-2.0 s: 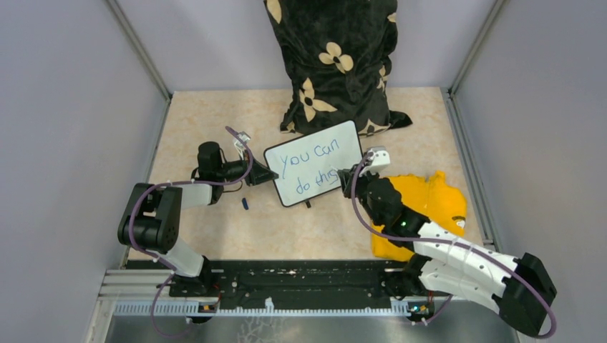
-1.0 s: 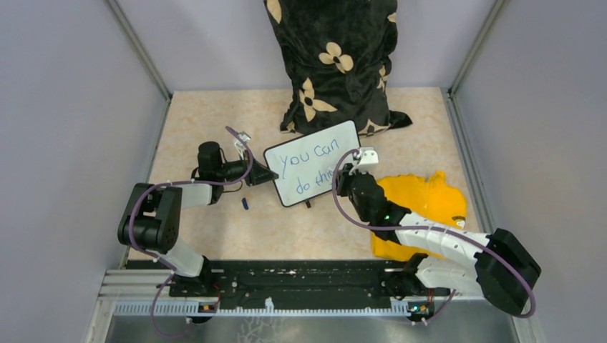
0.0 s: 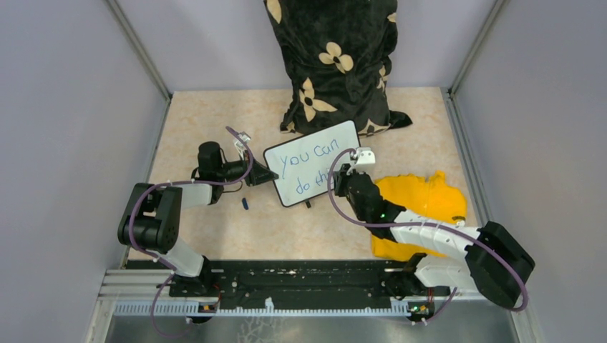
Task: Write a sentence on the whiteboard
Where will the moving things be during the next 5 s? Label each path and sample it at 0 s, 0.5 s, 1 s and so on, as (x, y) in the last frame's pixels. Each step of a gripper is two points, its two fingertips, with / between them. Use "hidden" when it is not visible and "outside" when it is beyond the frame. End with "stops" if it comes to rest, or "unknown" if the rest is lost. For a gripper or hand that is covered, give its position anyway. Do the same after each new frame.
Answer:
white marker: (337, 174) (337, 174) (337, 174) (344, 177) (354, 182) (357, 184) (354, 183) stops
robot's right gripper: (335, 172)/(337, 172) (335, 172)/(337, 172) (335, 172)/(338, 172) (337, 170)/(340, 169) (351, 178)/(354, 178) (356, 179)/(359, 180) (353, 179)/(355, 179) stops

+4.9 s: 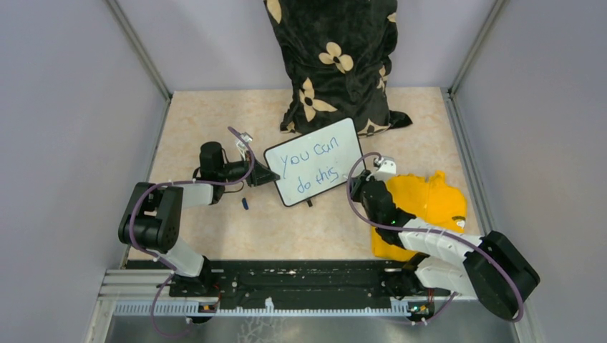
robot's left gripper: (278, 175)/(279, 176) (278, 175)/(279, 176) (277, 176)/(279, 177) (275, 176)/(280, 181) (260, 166)/(274, 173) (212, 164)/(235, 155) (212, 181)/(235, 170) (220, 197)/(243, 187) (231, 202)/(250, 197) (234, 205)/(252, 198) (237, 203)/(252, 197)
robot's right gripper: (351, 178)/(354, 179) (353, 178)/(355, 178) (357, 177)/(360, 178) (360, 181)/(362, 181) (359, 184)/(362, 184) (355, 182)/(358, 182) (355, 174)/(357, 173) (354, 172)/(357, 172) (352, 174)/(354, 174) (358, 171)/(360, 171) (362, 171)/(365, 171)

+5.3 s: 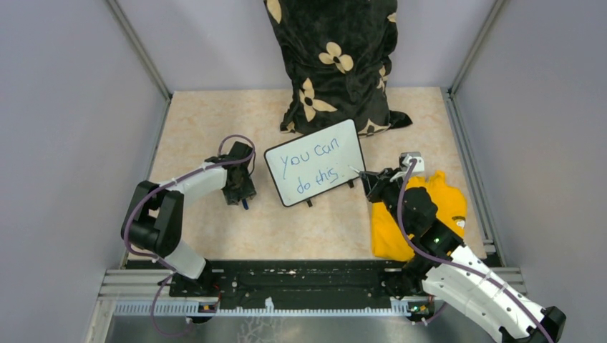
white marker: (361, 174) (362, 174) (362, 174) (362, 174) (362, 174) (362, 174) (362, 174) (362, 174) (363, 175) (363, 172) (343, 154)
blue marker cap: (245, 204) (245, 204) (245, 204) (245, 204) (245, 204) (245, 204) (244, 204) (244, 205) (242, 201) (237, 182) (245, 162)
robot's left gripper: (237, 203)/(250, 198) (237, 203)/(249, 199) (238, 203)/(248, 199) (239, 204)/(251, 200) (239, 205)/(249, 201) (240, 204)/(248, 201) (241, 204)/(246, 203) (242, 204)/(245, 203) (240, 205)/(242, 204) (233, 178)/(235, 177) (245, 157)/(247, 157)
robot's right gripper: (362, 171)/(365, 171) (363, 171)/(365, 171) (363, 171)/(365, 171) (363, 171)/(365, 171) (363, 171)/(365, 171) (363, 171)/(366, 171) (363, 171)/(366, 171) (363, 171)/(366, 171) (363, 171)/(366, 171) (364, 168)/(367, 168) (349, 141)/(352, 141)

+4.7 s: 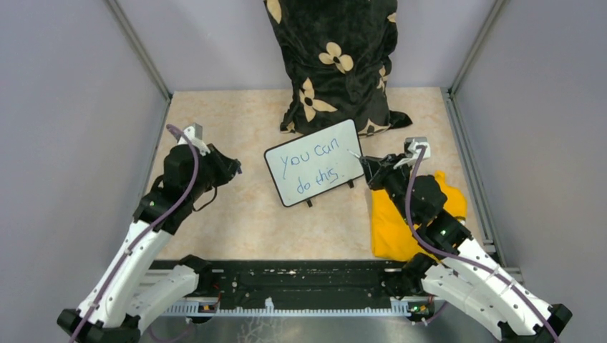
white marker: (361, 160) (328, 149) (301, 170) (302, 171) (297, 173) (286, 176) (278, 179) stops
blue marker cap: (238, 169) (250, 156) (246, 144) (252, 142) (252, 140) (247, 139) (244, 137) (242, 140) (245, 144) stops
robot's left gripper: (236, 164)/(239, 163) (249, 152)/(251, 152) (245, 139)/(245, 140) (253, 137)/(253, 137) (250, 134)/(249, 134) (245, 132)/(244, 132) (243, 132)/(242, 132) (242, 134)/(241, 135) stops
robot's right gripper: (362, 156)/(365, 156) (329, 145)/(332, 144) (302, 171)/(305, 170) (298, 176)/(302, 174) (299, 176)/(303, 174) (285, 179)/(288, 176) (278, 181)/(281, 178) stops

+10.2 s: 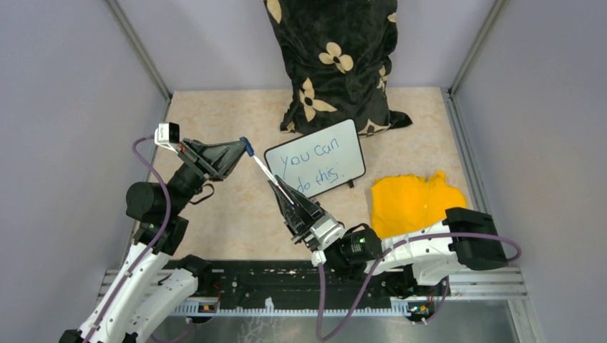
white marker: (271, 177) (270, 177) (268, 177) (267, 176) (271, 171) (273, 167) (273, 165) (272, 168) (272, 166) (273, 166) (277, 162)
blue marker cap: (248, 146) (248, 147) (248, 147) (249, 148) (255, 143) (259, 139) (259, 138) (258, 141) (258, 139) (259, 140) (265, 135)
robot's left gripper: (247, 141)/(246, 141) (248, 142)/(247, 142) (249, 143)/(248, 143) (249, 143)/(248, 143) (257, 140)/(256, 140) (261, 137)/(260, 137) (260, 134)/(259, 134) (258, 138)/(257, 138) (259, 138)/(258, 137) (260, 138)/(259, 138) (267, 134)/(266, 134)
robot's right gripper: (271, 179)/(275, 176) (270, 180)/(273, 177) (266, 179)/(270, 176) (265, 177)/(268, 175) (270, 172)/(273, 170) (273, 168)/(276, 166) (272, 163)/(276, 161) (269, 162)/(273, 161) (269, 162)/(273, 160) (270, 161)/(273, 160) (273, 157)/(277, 155)

